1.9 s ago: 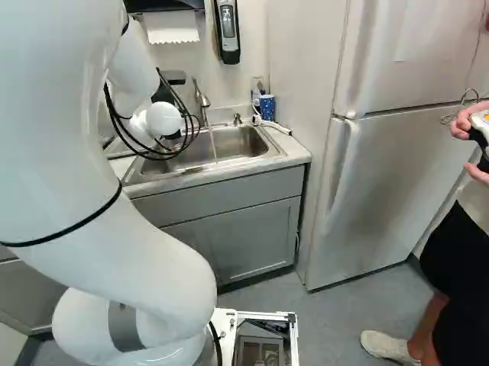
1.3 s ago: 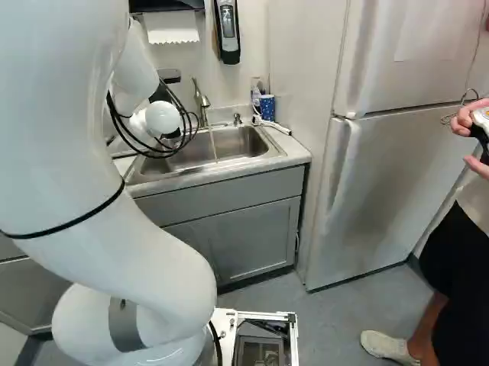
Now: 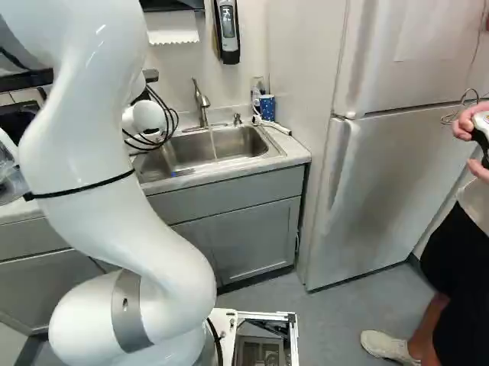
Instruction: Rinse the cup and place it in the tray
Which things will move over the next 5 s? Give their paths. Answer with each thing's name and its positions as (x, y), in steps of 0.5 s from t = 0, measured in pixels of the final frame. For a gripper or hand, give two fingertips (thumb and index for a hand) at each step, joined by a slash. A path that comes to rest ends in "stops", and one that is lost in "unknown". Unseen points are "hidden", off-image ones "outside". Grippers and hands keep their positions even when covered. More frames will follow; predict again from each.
dark blue cup: (145, 113) (137, 116) (133, 122) (132, 127) stops
black robot gripper: (134, 117)/(157, 114) (126, 121)/(149, 118) (122, 127)/(145, 124) (122, 132)/(145, 129) (121, 134)/(146, 130) (116, 133)/(151, 129) (112, 127)/(150, 123) (109, 121)/(147, 116) (106, 115)/(144, 110) (104, 108)/(142, 103) (110, 100)/(149, 96)
human hand: (487, 105)/(464, 127) (487, 110)/(471, 130) (487, 112)/(476, 130) (487, 111)/(477, 129) (487, 112)/(476, 133) (487, 120)/(474, 144) outside outside outside outside outside

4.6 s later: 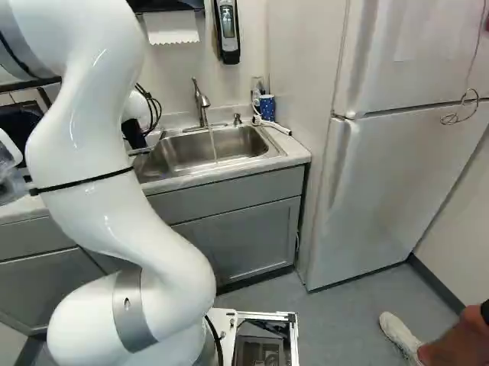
black robot gripper: (104, 107)/(142, 102) (111, 99)/(151, 95) (118, 91)/(159, 87) (127, 83)/(169, 80) (138, 76)/(180, 73) (148, 70)/(190, 66) (156, 68)/(197, 64) (158, 70)/(198, 67) (156, 71)/(196, 67) stops

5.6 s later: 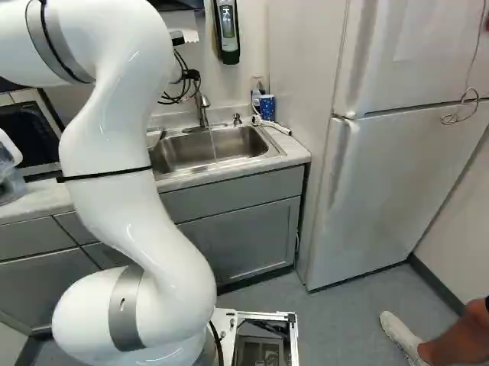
black robot gripper: (157, 79)/(198, 76) (156, 80)/(197, 77) (155, 81)/(196, 78) (154, 81)/(196, 79) (157, 82)/(199, 79) (162, 84)/(204, 80) (170, 89)/(210, 85) (177, 98)/(218, 95) (182, 112)/(223, 108) (184, 119)/(225, 116) (184, 120)/(225, 118)

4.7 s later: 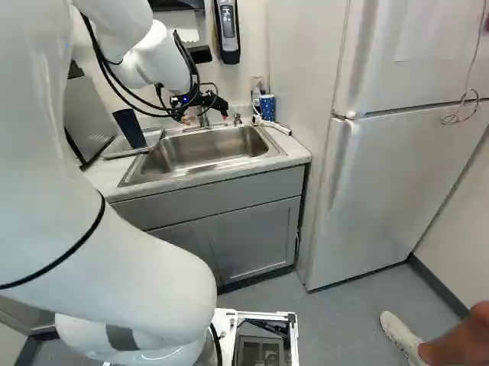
dark blue cup: (131, 129) (131, 129) (131, 128) (133, 127) (136, 125) (146, 120) (157, 116) (173, 113) (187, 109) (193, 107) (197, 105)
metal faucet handle: hidden hidden hidden hidden hidden hidden (214, 86) (228, 84) (240, 83) (243, 82) (245, 82)

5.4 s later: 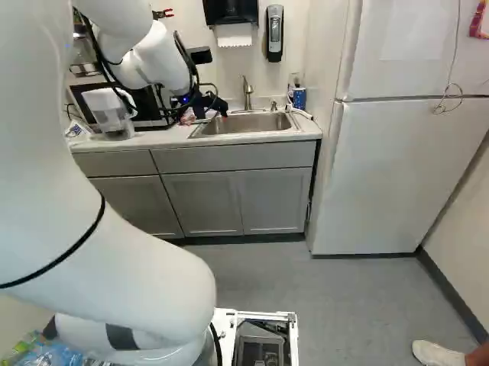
black robot gripper: (184, 120)/(225, 118) (184, 120)/(225, 118) (184, 122)/(225, 119) (184, 125)/(226, 122) (183, 132)/(227, 129) (183, 143)/(228, 140) (183, 155)/(232, 152) (185, 166)/(236, 163) (187, 176)/(240, 173) (188, 180)/(242, 177) (189, 182)/(242, 179)

